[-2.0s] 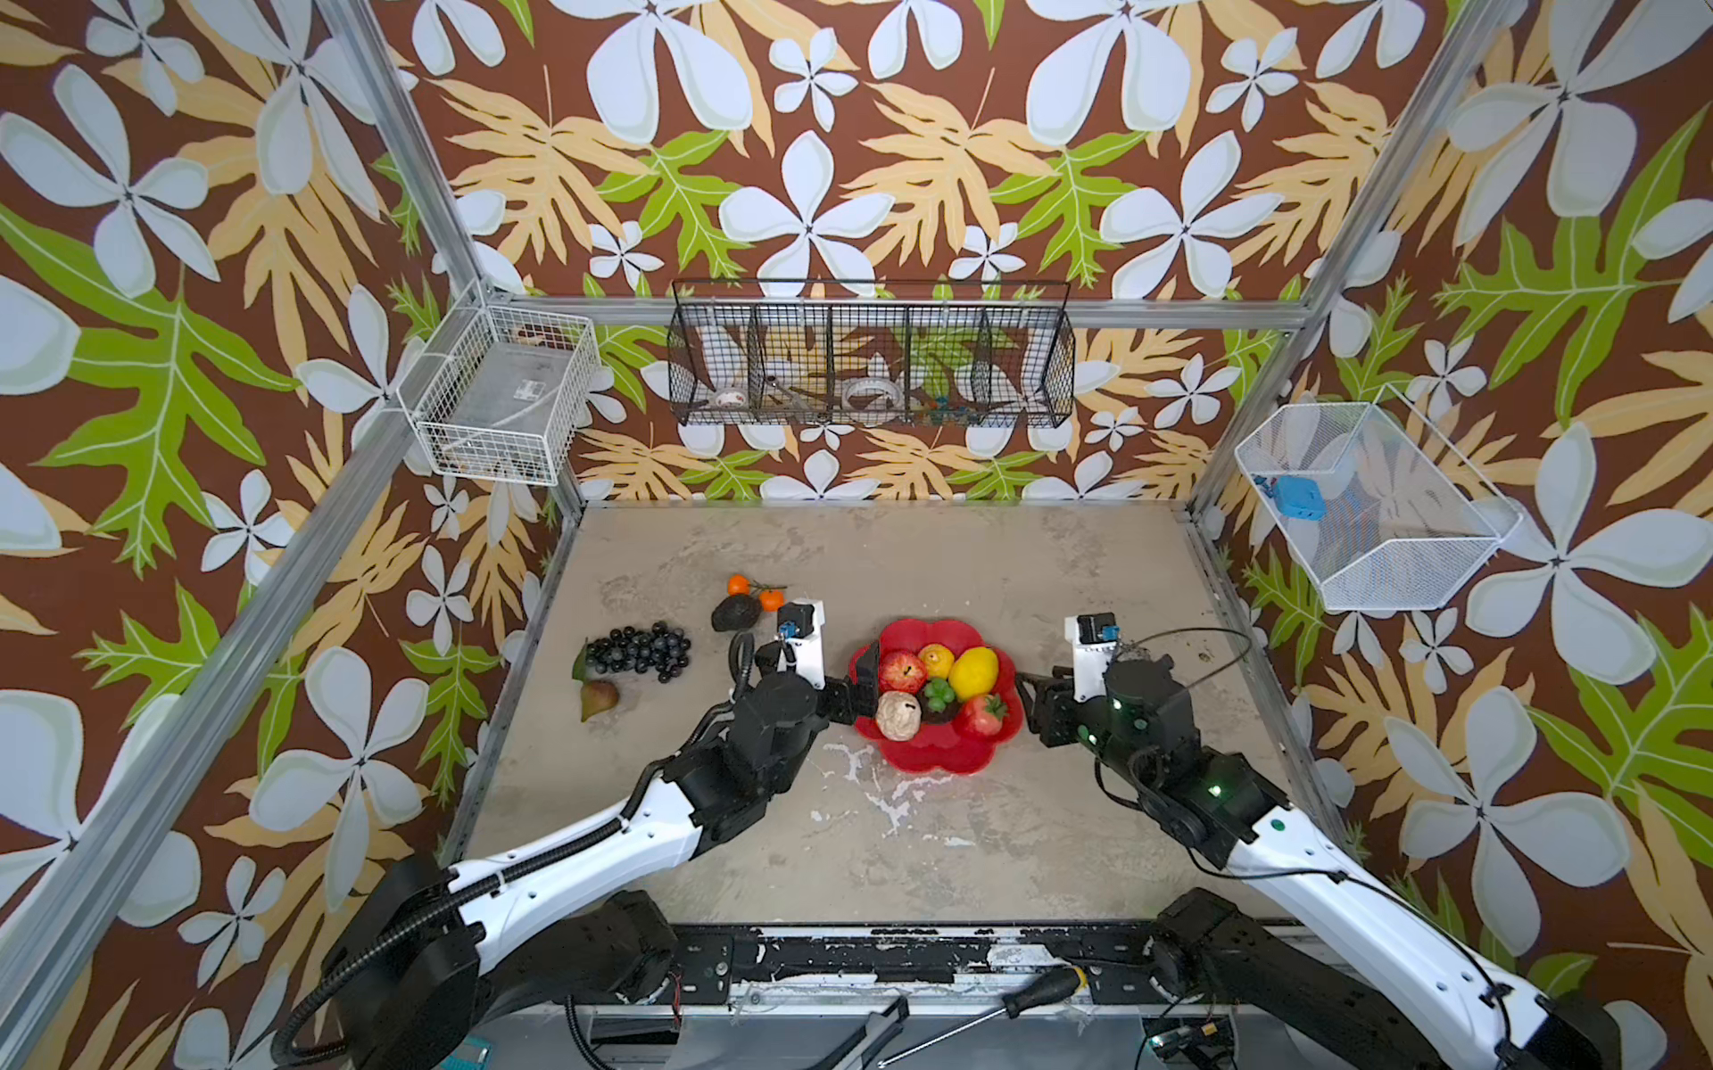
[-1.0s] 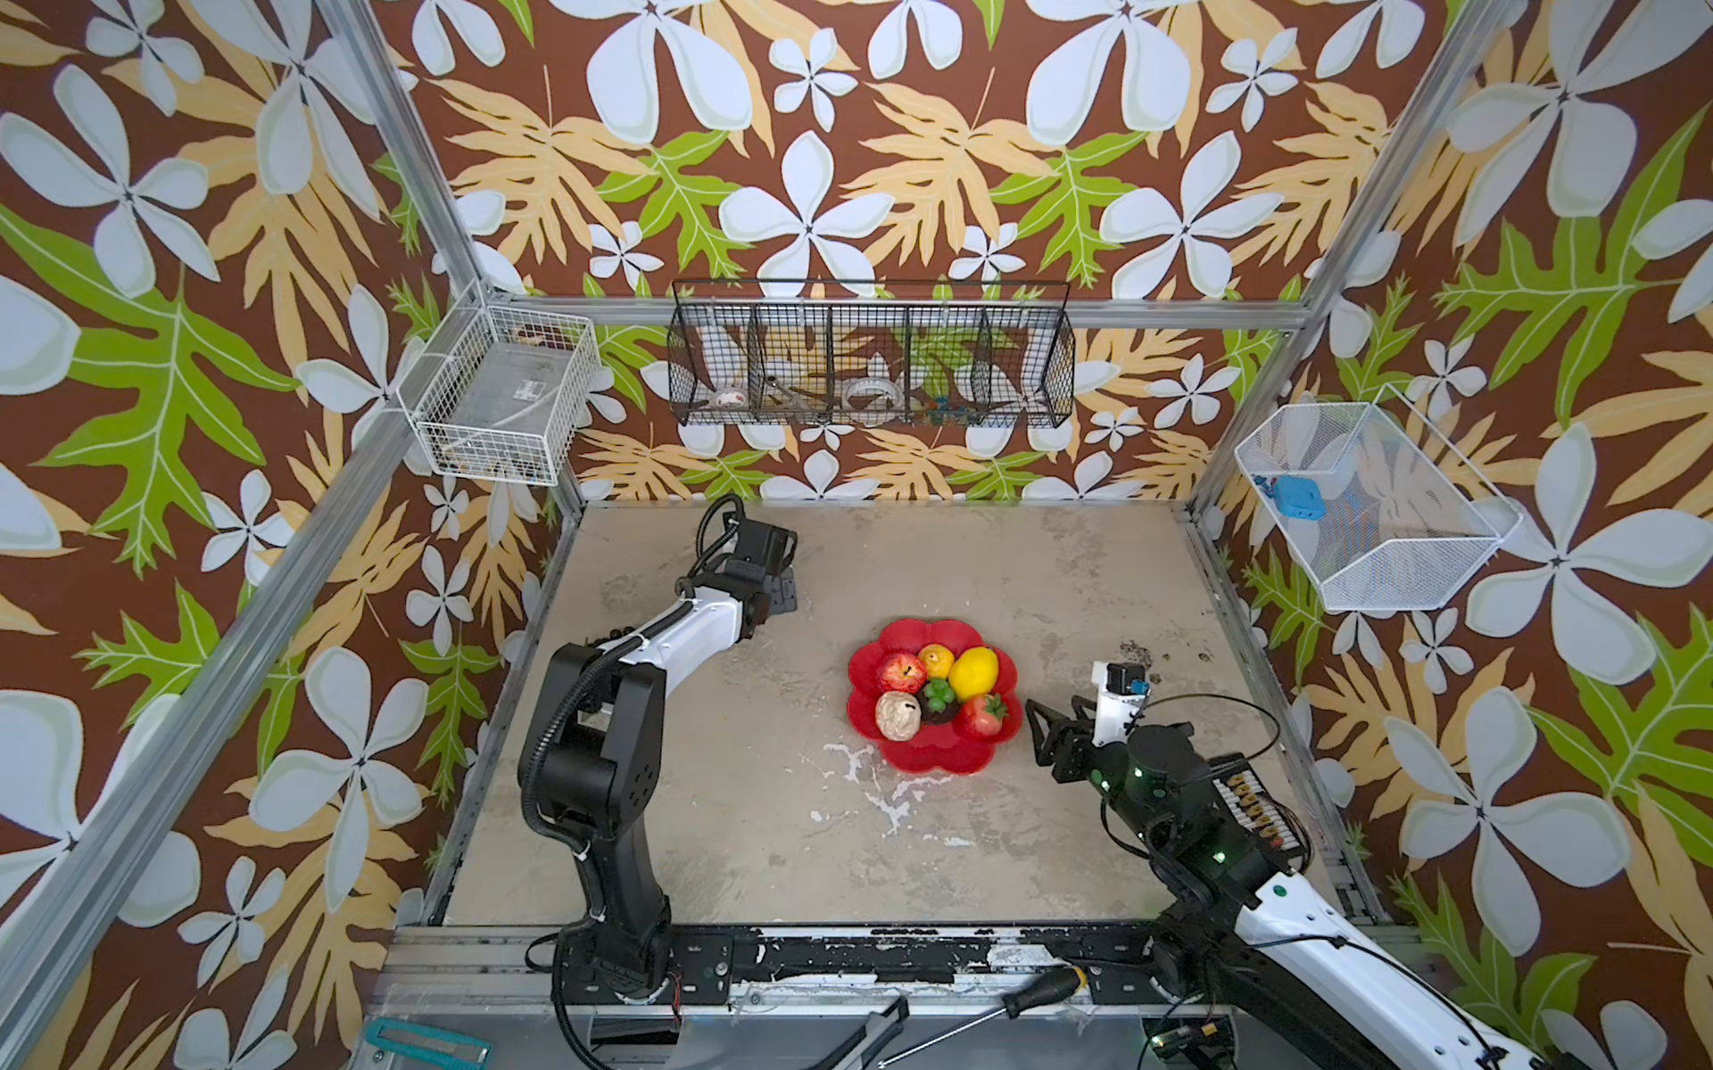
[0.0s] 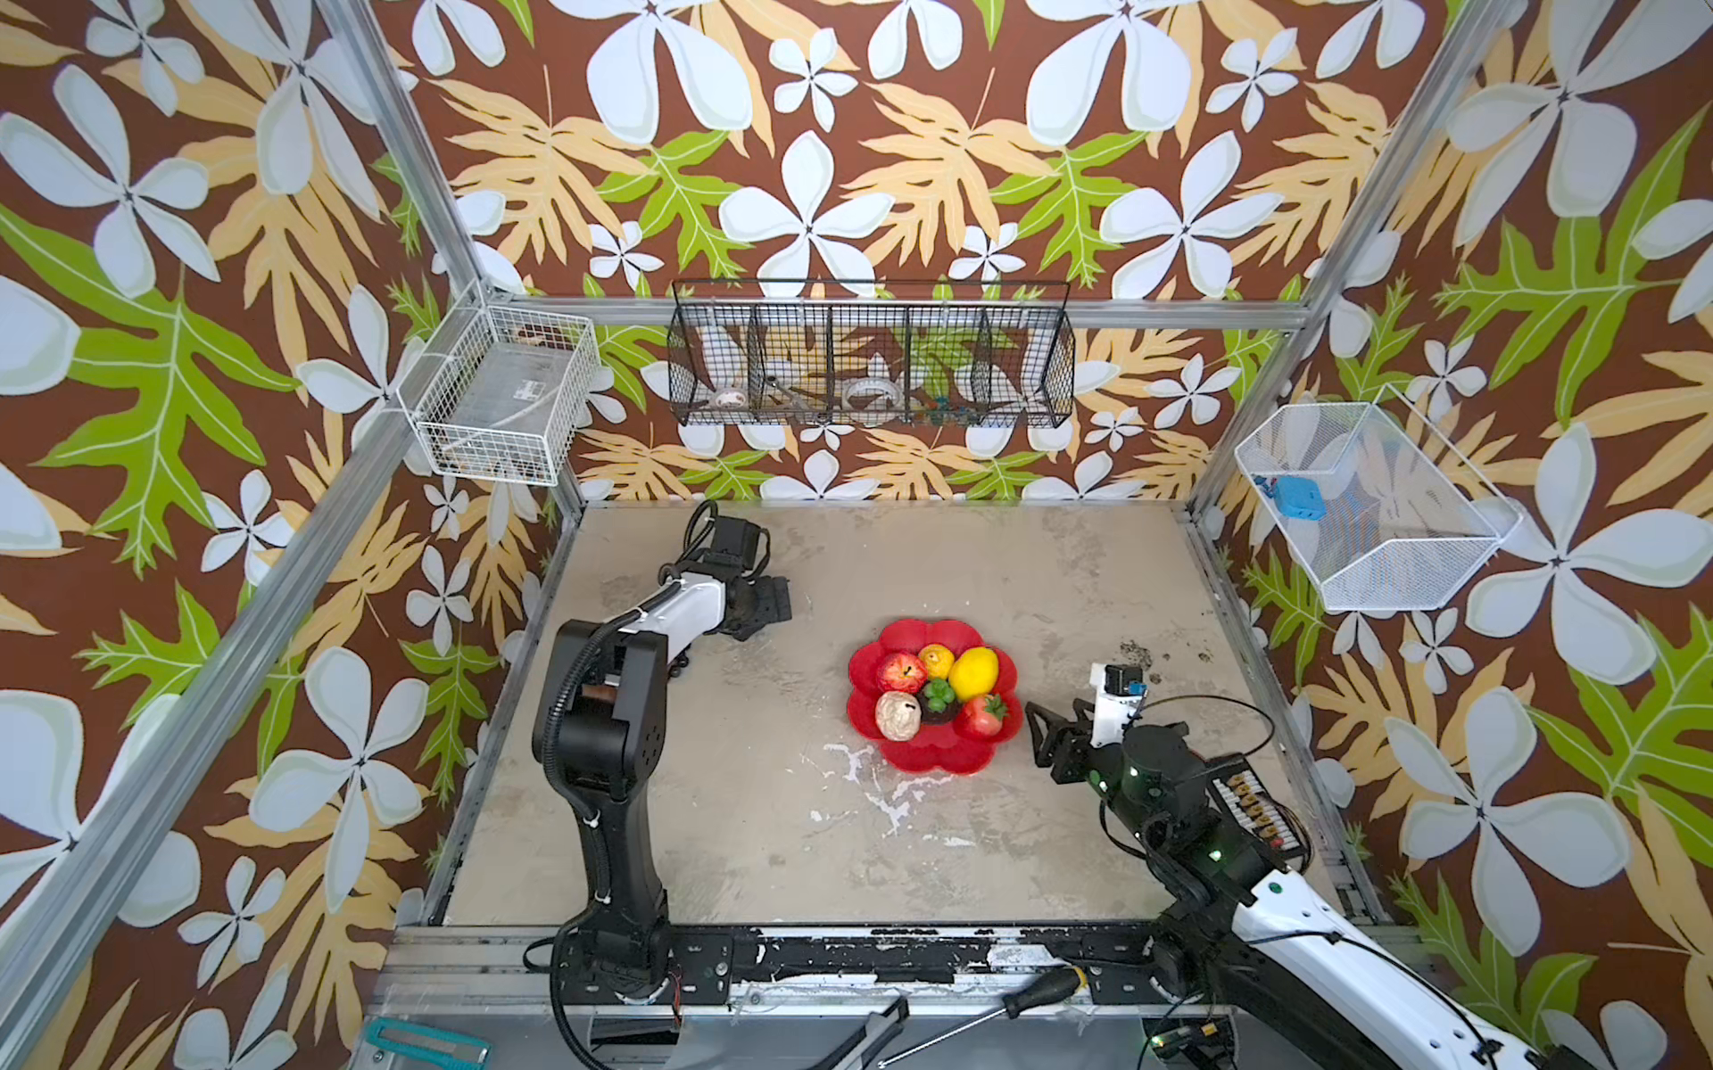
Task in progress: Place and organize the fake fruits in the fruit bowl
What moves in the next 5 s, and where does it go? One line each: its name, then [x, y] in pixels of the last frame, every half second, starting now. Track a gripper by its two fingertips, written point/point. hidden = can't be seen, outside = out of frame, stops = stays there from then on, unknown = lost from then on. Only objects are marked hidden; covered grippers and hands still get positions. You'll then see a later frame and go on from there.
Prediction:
robot's left gripper: [731, 616]/[785, 605] [728, 628]/[779, 618] [741, 622]/[779, 615] [746, 626]/[777, 620] [798, 622]/[832, 622] [897, 674]/[930, 695] [930, 714]/[958, 746] [940, 723]/[966, 757] [918, 717]/[963, 774] [796, 691]/[864, 725] [783, 695]/[852, 725]
robot's right gripper: [1027, 706]/[1072, 704] [1027, 706]/[1071, 704] [1025, 705]/[1069, 702] [1023, 707]/[1067, 704] [1017, 699]/[1061, 696] [994, 686]/[1030, 681] [951, 728]/[980, 720] [946, 731]/[971, 727] [949, 723]/[968, 720] [965, 707]/[990, 702] [954, 725]/[981, 718]

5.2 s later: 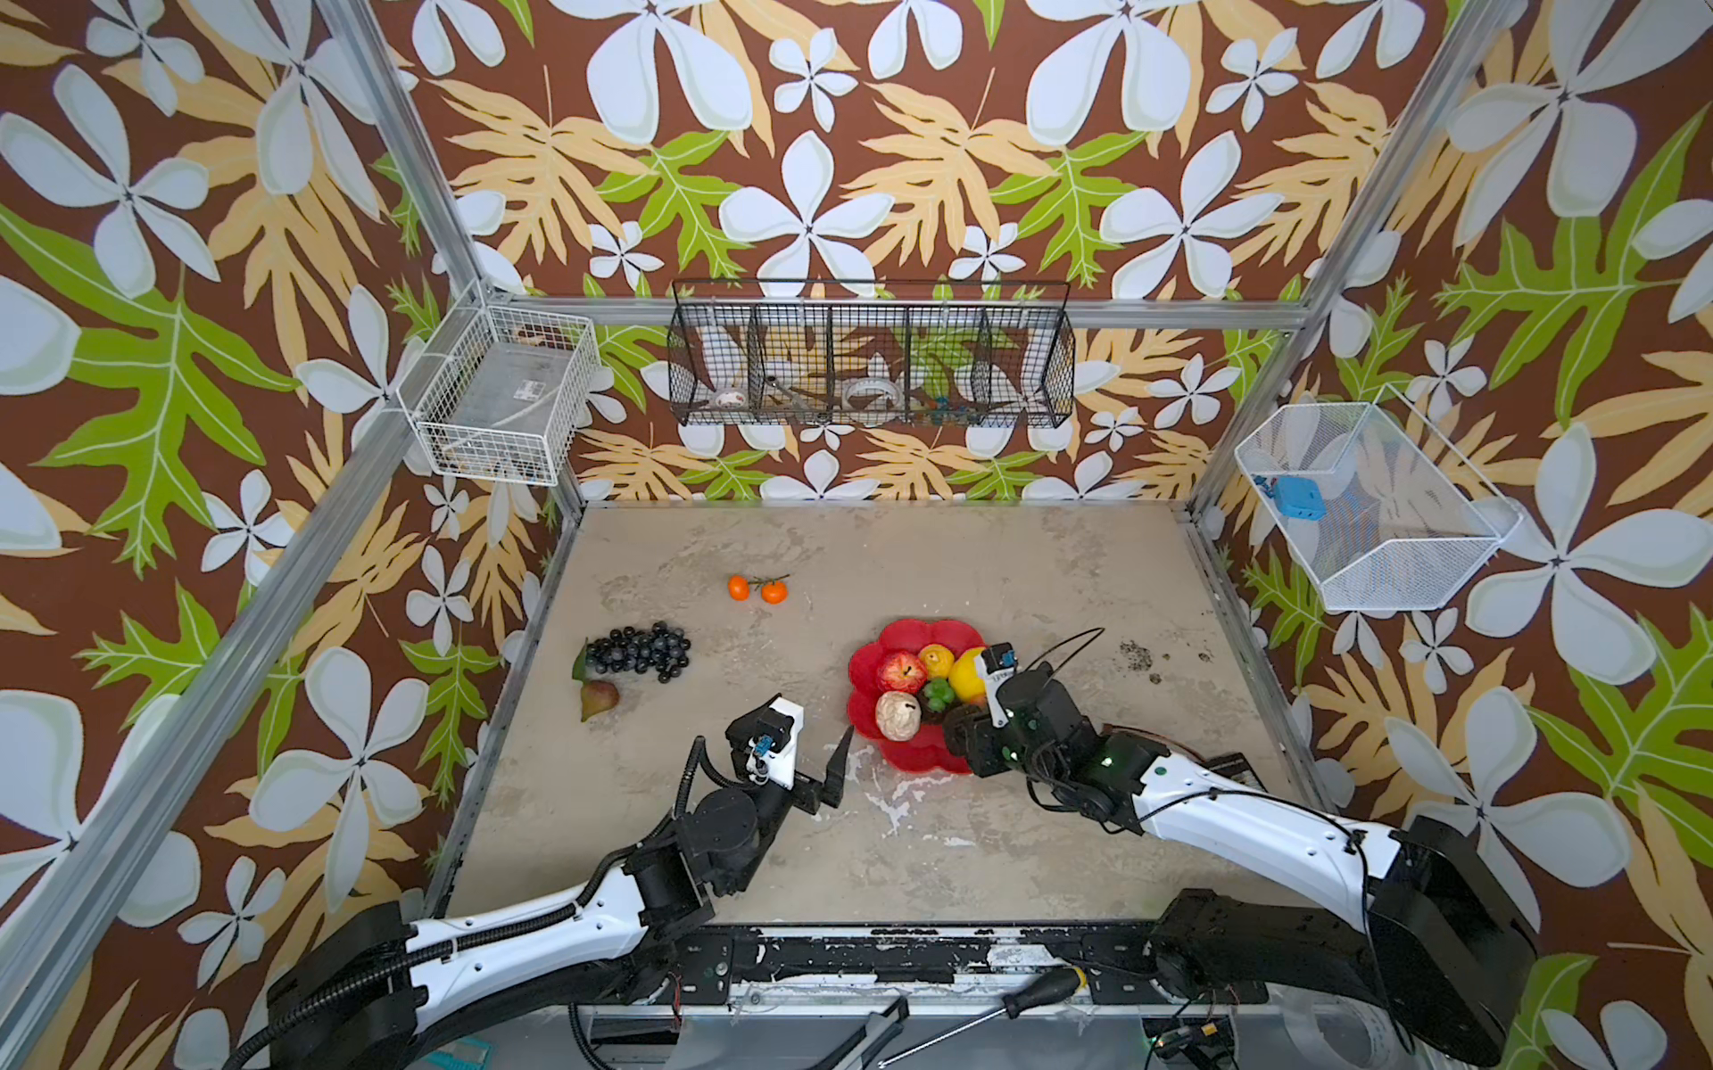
robot's left gripper: [782, 697]/[851, 727] [784, 698]/[852, 729] [778, 697]/[847, 727] [771, 696]/[841, 723] [781, 673]/[853, 692] [760, 617]/[832, 614] [703, 606]/[766, 587] [601, 696]/[657, 650] [568, 712]/[607, 666] stops
robot's right gripper: [952, 728]/[979, 721] [948, 733]/[976, 728] [946, 728]/[980, 723] [952, 724]/[986, 720] [972, 689]/[1014, 679] [1007, 709]/[1057, 701] stops

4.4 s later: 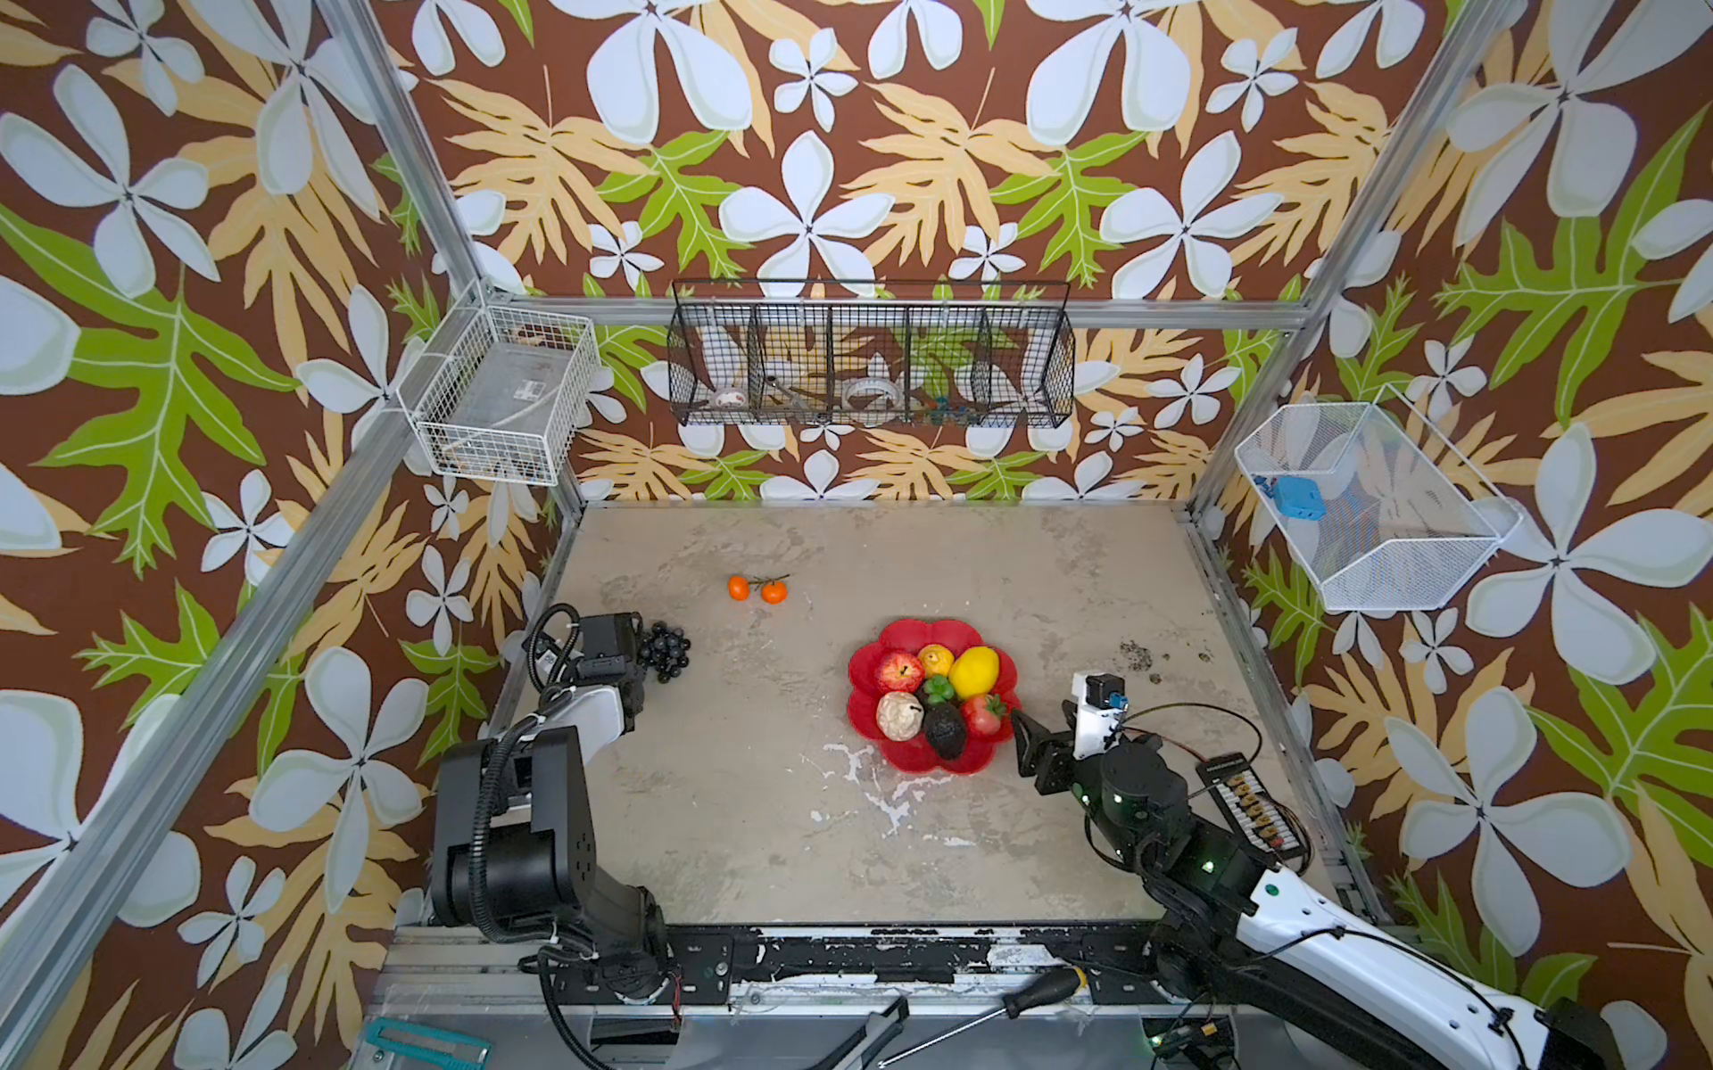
robot's left gripper: [572, 711]/[607, 671] [574, 710]/[604, 674] [579, 709]/[607, 677] [582, 704]/[605, 679] [595, 694]/[615, 671] [675, 652]/[700, 635] [850, 655]/[878, 661] [908, 685]/[932, 706] [926, 726]/[944, 756] [950, 745]/[964, 777] [964, 743]/[978, 776]
robot's right gripper: [1012, 712]/[1060, 705] [1012, 712]/[1061, 705] [1012, 712]/[1060, 705] [1012, 712]/[1060, 705] [1011, 713]/[1060, 705] [1007, 715]/[1056, 707] [984, 703]/[1031, 697] [1017, 672]/[1061, 676] [980, 687]/[1013, 686] [947, 709]/[973, 707] [947, 719]/[968, 718]

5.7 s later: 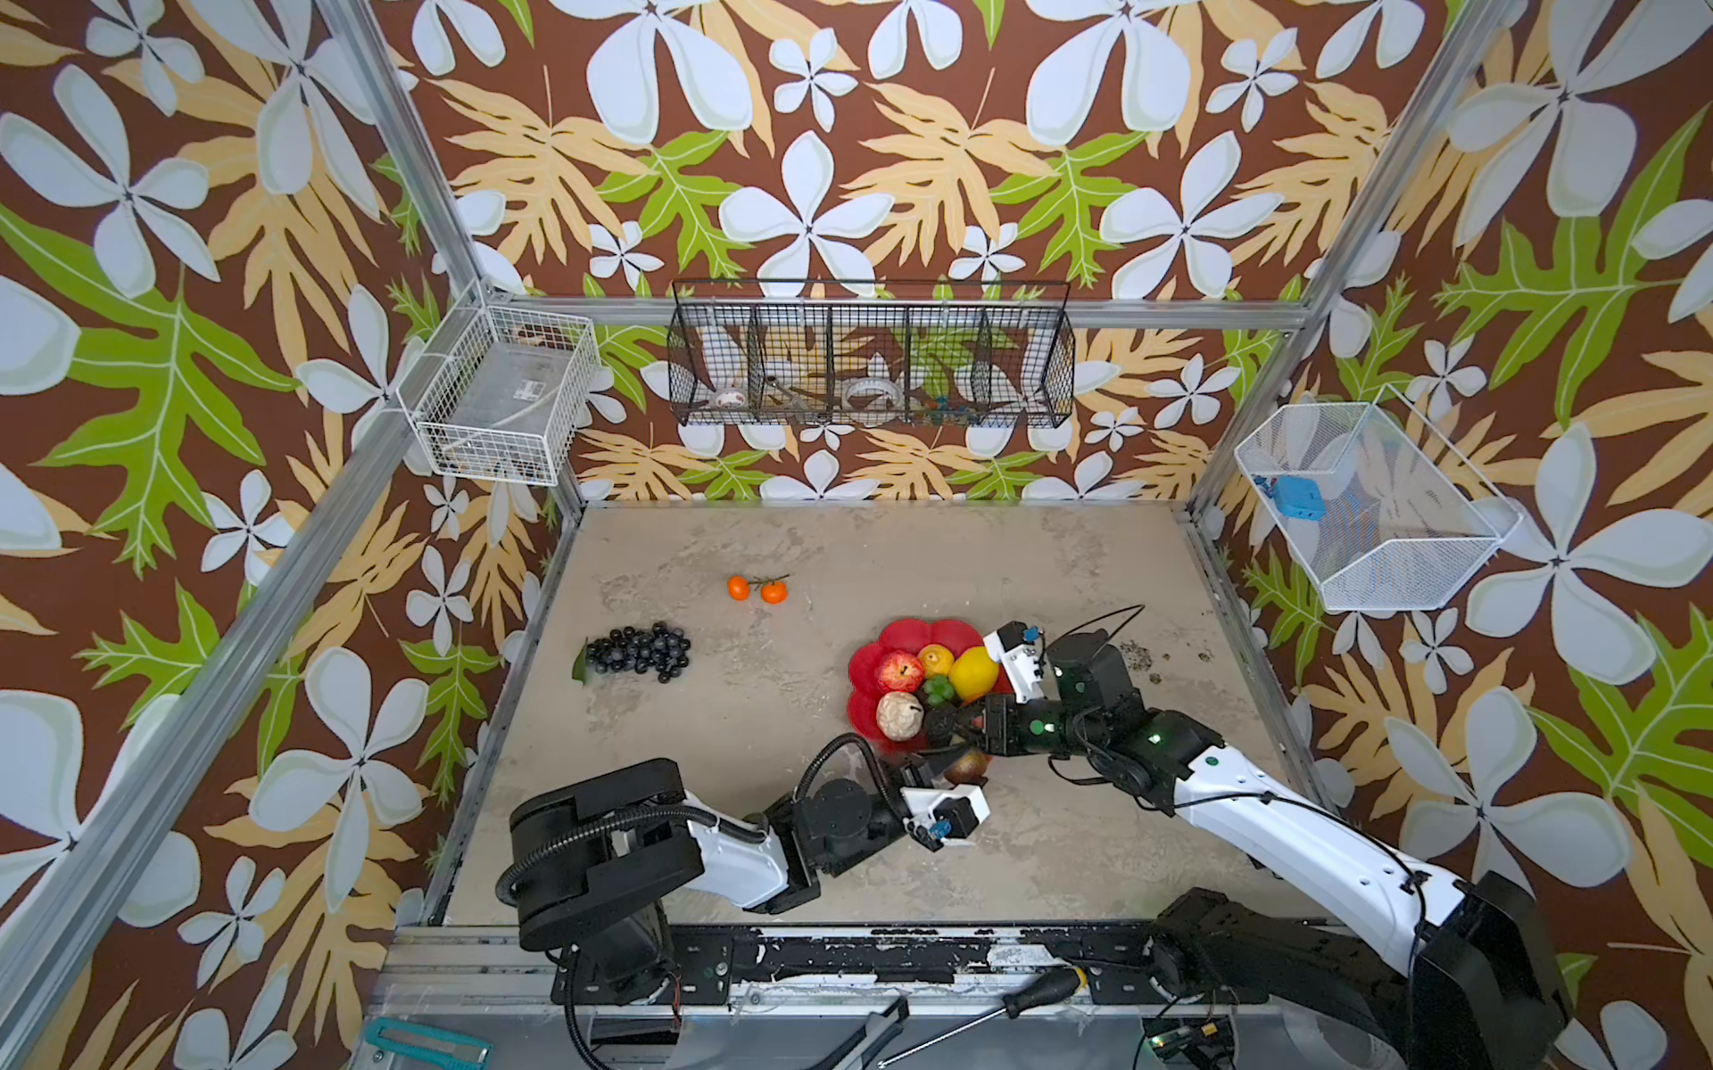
brown-green fig: [964, 762] [966, 760] [966, 756] [965, 747] [959, 719] [958, 677] [942, 639] [923, 635] [910, 637] stops
robot's left gripper: [970, 744]/[983, 775] [969, 741]/[983, 773] [968, 733]/[984, 767] [960, 727]/[978, 761] [950, 708]/[974, 747] [927, 700]/[963, 747] [857, 685]/[908, 724] [828, 692]/[882, 727] [821, 693]/[876, 726] stops
robot's right gripper: [944, 723]/[958, 723] [944, 722]/[951, 721] [952, 713]/[954, 713] [956, 704]/[958, 704] [957, 685]/[959, 685] [964, 644]/[966, 644] [950, 603]/[952, 603] [921, 597]/[924, 597] stops

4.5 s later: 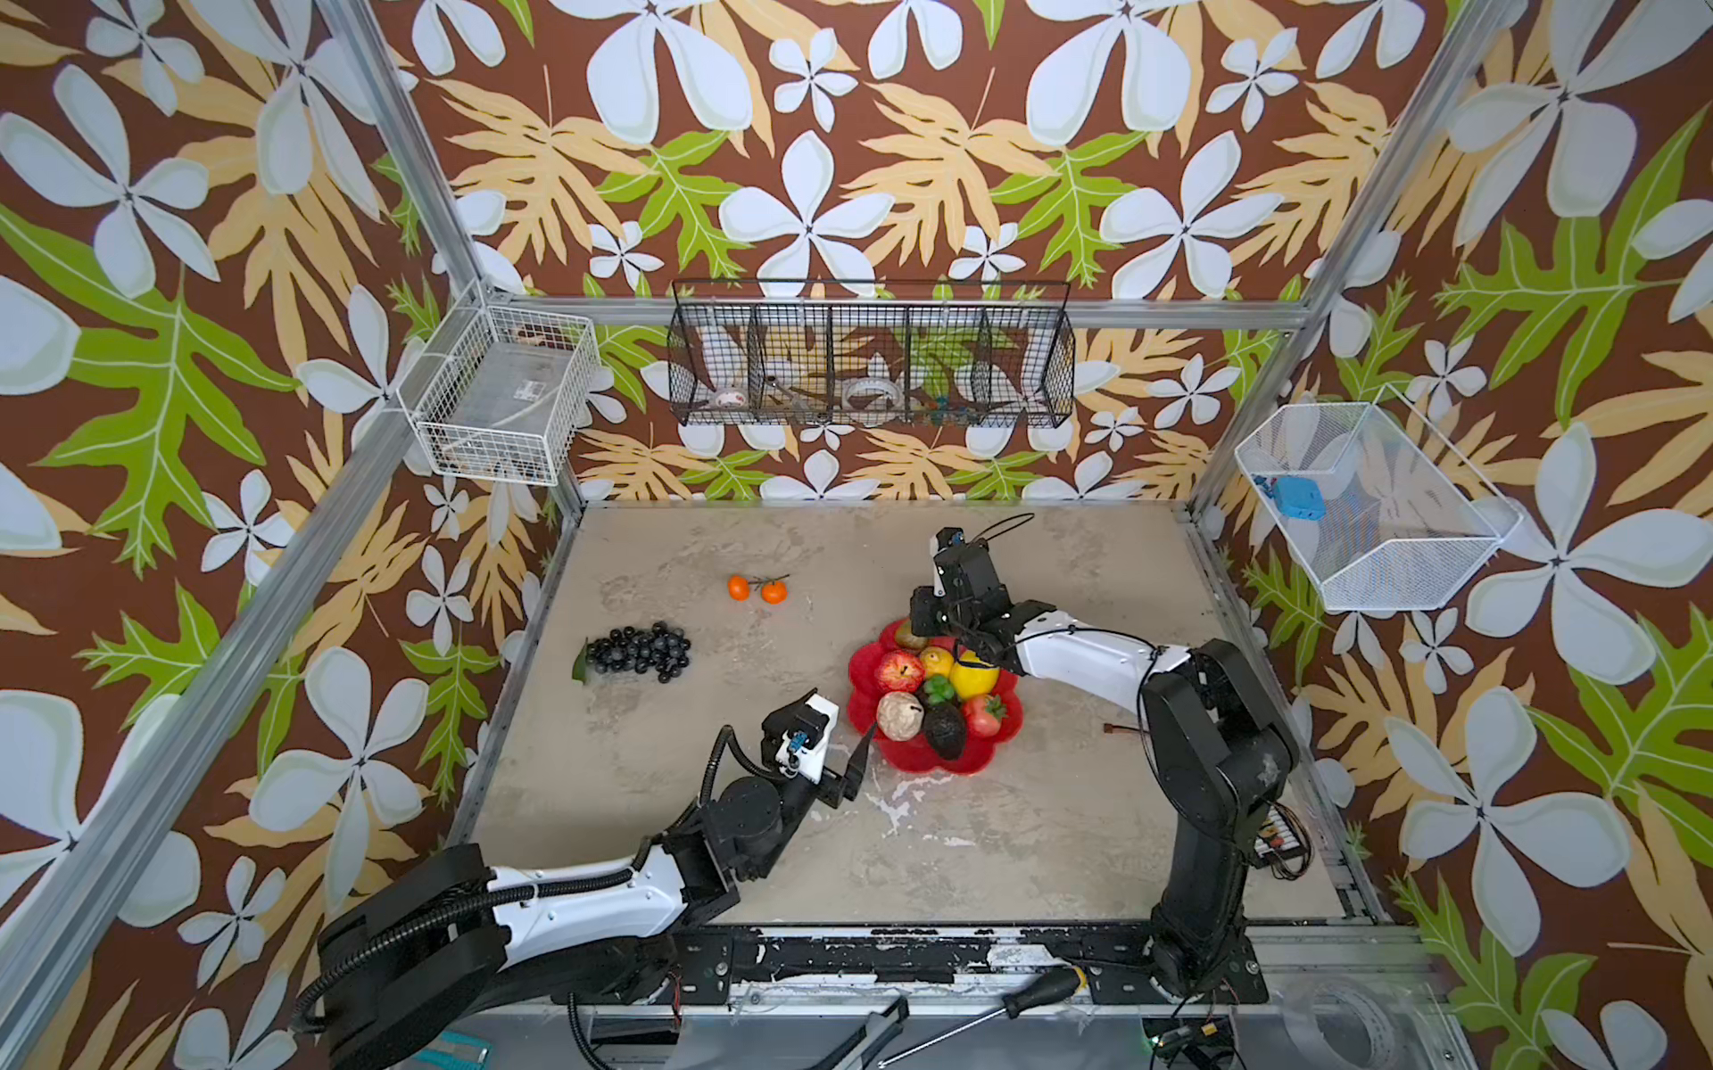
robot's left gripper: [817, 691]/[872, 723] [813, 689]/[870, 719] [799, 615]/[857, 619] [757, 583]/[806, 574] [753, 573]/[804, 570] [747, 577]/[789, 576] [738, 593]/[765, 592] [747, 599]/[760, 598] [749, 603]/[753, 603] [761, 605]/[765, 605] [816, 648]/[820, 648]
robot's right gripper: [911, 601]/[927, 601] [912, 601]/[932, 601] [956, 626]/[986, 624] [1005, 686]/[1043, 681] stops

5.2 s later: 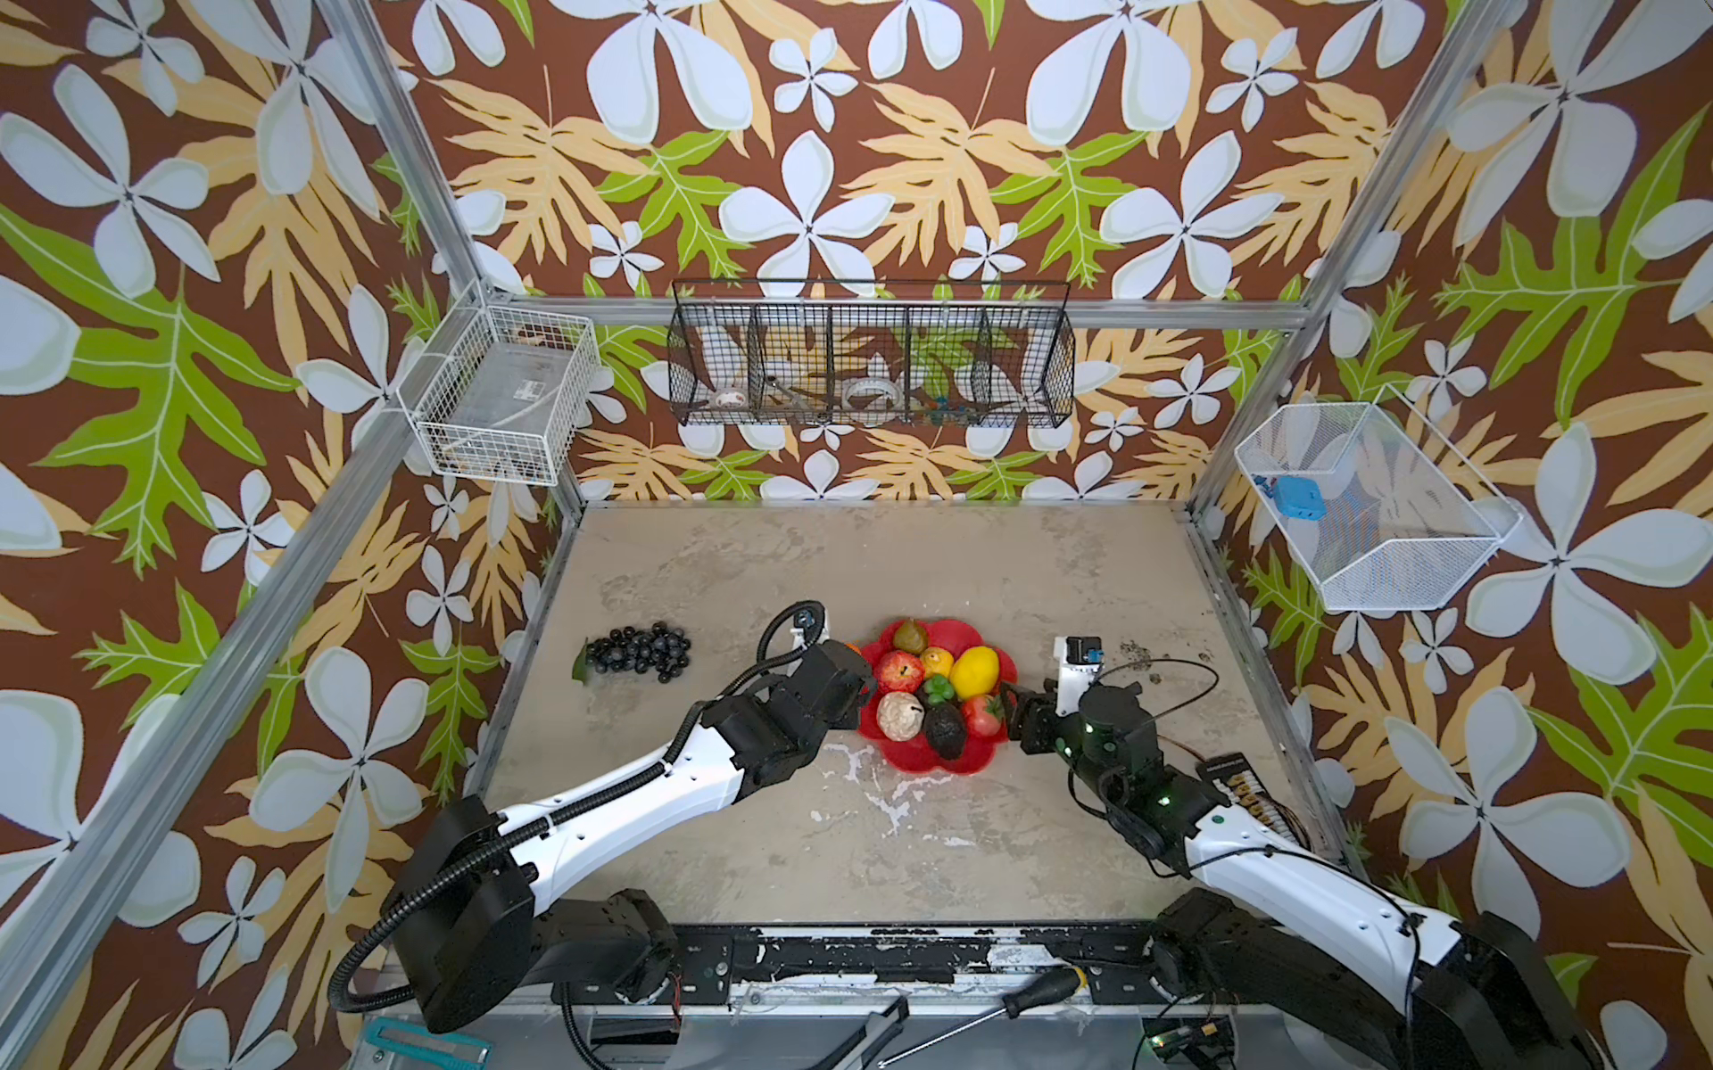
bunch of dark grapes: [634, 650] [634, 650] [634, 650] [634, 650] [634, 650] [634, 650] [634, 650] [634, 650] [634, 650] [652, 647] [699, 640]
robot's left gripper: [830, 678]/[835, 678] [846, 686]/[850, 686] [850, 688]/[854, 687] [868, 697]/[879, 694] [856, 688]/[886, 680] [751, 604]/[796, 589] [651, 632]/[696, 606] [578, 656]/[618, 616] [558, 651]/[597, 606] [595, 653]/[632, 611] [661, 649]/[697, 616]

